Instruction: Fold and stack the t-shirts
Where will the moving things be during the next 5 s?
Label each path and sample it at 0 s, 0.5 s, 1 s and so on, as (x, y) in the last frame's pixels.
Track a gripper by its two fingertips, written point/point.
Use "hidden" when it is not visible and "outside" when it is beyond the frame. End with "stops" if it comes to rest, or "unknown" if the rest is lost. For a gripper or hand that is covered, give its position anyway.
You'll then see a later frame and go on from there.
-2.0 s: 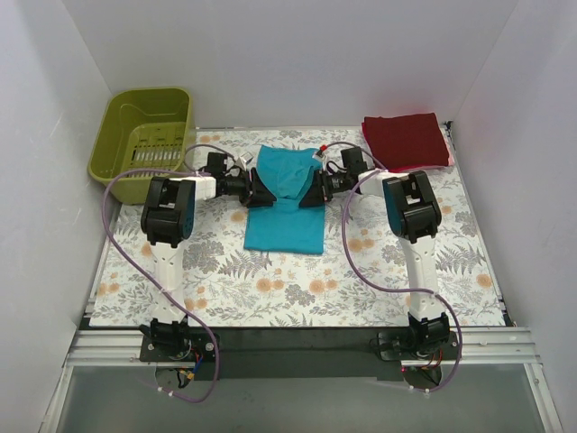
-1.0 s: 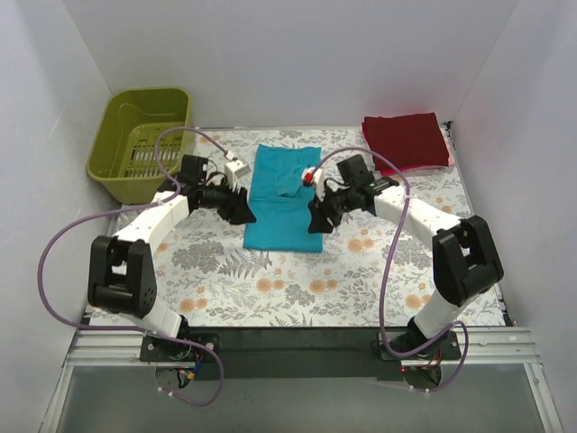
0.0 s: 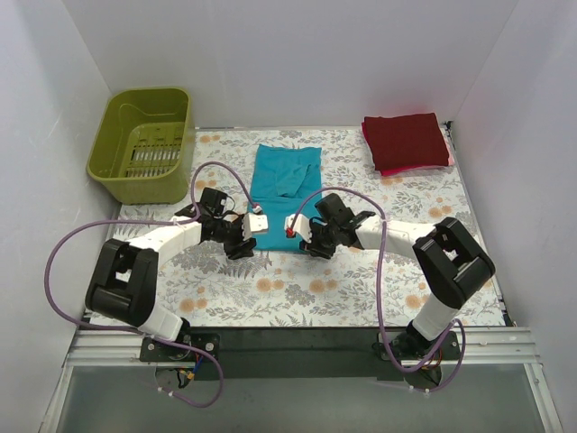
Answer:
teal t-shirt: (285, 198) (286, 198) (286, 208) (285, 226) (284, 243) (282, 247) (284, 258) (286, 268) stops
robot's left gripper: (252, 242)/(254, 255) (253, 244)/(253, 247) (255, 235)/(255, 236) (256, 239)/(256, 241) (256, 234)/(257, 236) (247, 230)/(248, 231) (253, 248)/(254, 249) (273, 233)/(274, 242) (284, 246)/(285, 254) (287, 255)/(287, 258) (287, 258)/(287, 260)
robot's right gripper: (312, 255)/(313, 247) (310, 248)/(310, 248) (317, 238)/(317, 238) (325, 248)/(325, 248) (319, 237)/(319, 237) (302, 225)/(302, 225) (318, 258)/(318, 257) (310, 223)/(311, 220) (302, 228)/(302, 228) (301, 230)/(301, 230) (289, 242)/(289, 242)

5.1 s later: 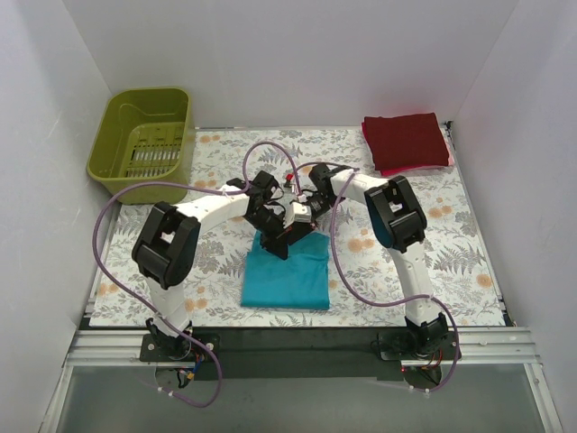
teal t-shirt: (286, 271) (286, 267) (285, 263) (281, 262) (281, 262) (282, 258) stops
robot's left gripper: (287, 258)/(287, 259) (290, 246)/(290, 247) (292, 226)/(292, 227) (287, 233)/(287, 235) (287, 235)/(287, 237) (291, 222)/(291, 224) (292, 221)/(292, 223) (290, 215)/(291, 225) (278, 207)/(282, 217) (268, 240)/(273, 242) (268, 246)/(274, 247)
robot's right gripper: (288, 243)/(288, 243) (287, 253)/(287, 253) (287, 254)/(287, 254) (287, 250)/(288, 250) (288, 241)/(288, 241) (287, 246)/(287, 246) (288, 245)/(288, 245) (291, 241)/(291, 241) (300, 224)/(303, 219) (318, 227)/(324, 221) (320, 242)/(324, 237)

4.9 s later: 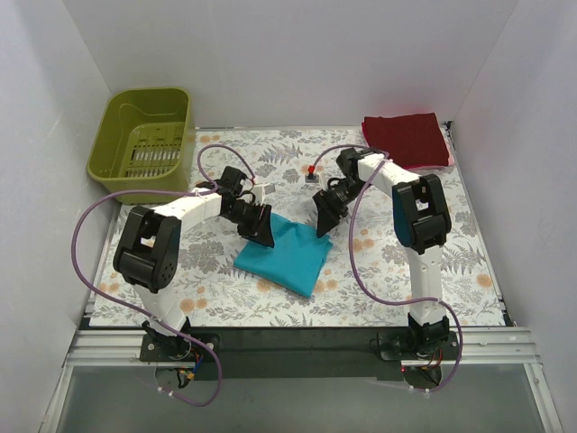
teal t-shirt: (284, 255) (284, 255) (287, 252) (297, 245) (298, 244) (298, 244) (298, 244) (298, 243) (297, 242) (297, 240) (297, 237)
robot's left gripper: (268, 245)/(274, 246) (267, 247)/(273, 247) (265, 252)/(271, 252) (267, 243)/(273, 242) (272, 211)/(279, 210) (268, 206)/(277, 205) (267, 208)/(275, 206) (272, 208)/(274, 208) (262, 207)/(263, 206) (261, 203)/(263, 203) (260, 202)/(272, 195)
robot's right gripper: (317, 236)/(322, 230) (325, 244)/(325, 244) (330, 238)/(330, 238) (334, 228)/(334, 228) (335, 222)/(335, 222) (335, 222)/(335, 222) (335, 222)/(335, 222) (335, 223)/(335, 223) (335, 223)/(335, 223) (333, 218)/(334, 216) (324, 211)/(333, 200)

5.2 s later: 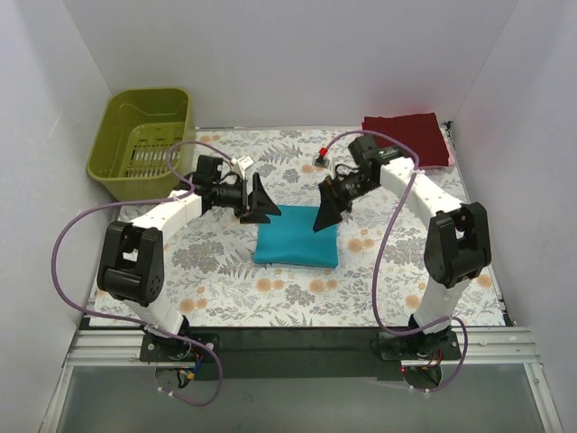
robot's left gripper: (270, 220)/(281, 212) (277, 255)/(288, 241) (278, 253)/(290, 239) (304, 252)/(317, 239) (305, 251)/(321, 238) (292, 226)/(307, 212) (289, 222)/(304, 207) (274, 211)/(288, 196) (268, 206)/(283, 193) (255, 151)/(279, 165) (312, 232)/(318, 265)
robot's right gripper: (312, 229)/(319, 220) (306, 261)/(315, 263) (311, 245)/(320, 249) (323, 216)/(331, 228) (329, 210)/(336, 222) (307, 214)/(316, 225) (310, 206)/(318, 214) (306, 199)/(313, 208) (309, 184)/(316, 190) (326, 157)/(340, 144) (351, 212)/(369, 207)

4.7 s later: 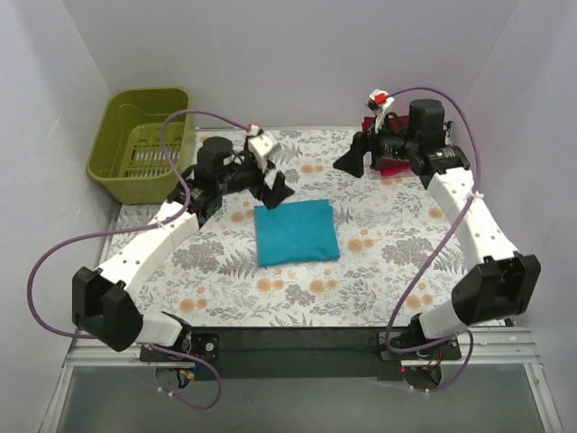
teal t-shirt: (297, 233) (297, 233) (297, 233) (297, 233) (296, 233) (296, 232) (295, 231) (296, 232) (296, 232) (313, 202) (331, 165)
robot's left gripper: (273, 165)/(293, 189) (315, 249)/(318, 281) (328, 254)/(329, 270) (333, 256)/(333, 268) (335, 254)/(336, 256) (335, 249)/(335, 250) (336, 243)/(336, 245) (337, 241)/(338, 243) (334, 239)/(335, 246) (314, 220)/(322, 251) (287, 232)/(300, 261)
robot's right gripper: (333, 163)/(350, 147) (357, 218)/(374, 219) (351, 226)/(366, 232) (350, 231)/(364, 238) (349, 237)/(363, 247) (345, 230)/(356, 245) (330, 230)/(338, 246) (318, 213)/(323, 225) (315, 216)/(315, 216) (324, 184)/(324, 184) (340, 142)/(340, 142)

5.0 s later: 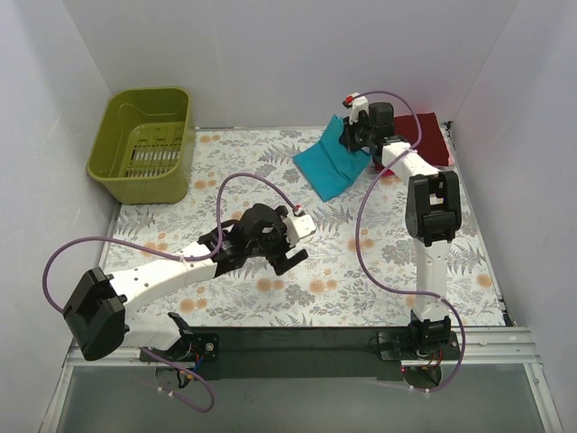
teal t-shirt: (333, 161) (354, 139) (366, 125) (365, 121) (380, 120) (389, 126) (398, 132) (403, 136) stops
robot's left gripper: (286, 232)/(299, 260) (278, 233)/(292, 262) (278, 234)/(292, 262) (277, 234)/(291, 263) (276, 235)/(291, 263) (277, 237)/(291, 265) (278, 237)/(292, 265) (277, 235)/(290, 263) (272, 225)/(287, 251) (261, 206)/(285, 224) (245, 229)/(272, 237)
robot's right gripper: (342, 140)/(342, 140) (356, 124)/(356, 124) (363, 106)/(363, 106) (365, 100)/(365, 100) (384, 97)/(384, 97) (405, 105)/(405, 105) (420, 113)/(420, 113) (424, 123)/(424, 123) (422, 120)/(446, 113) (429, 102)/(459, 94) (402, 183)/(429, 176)

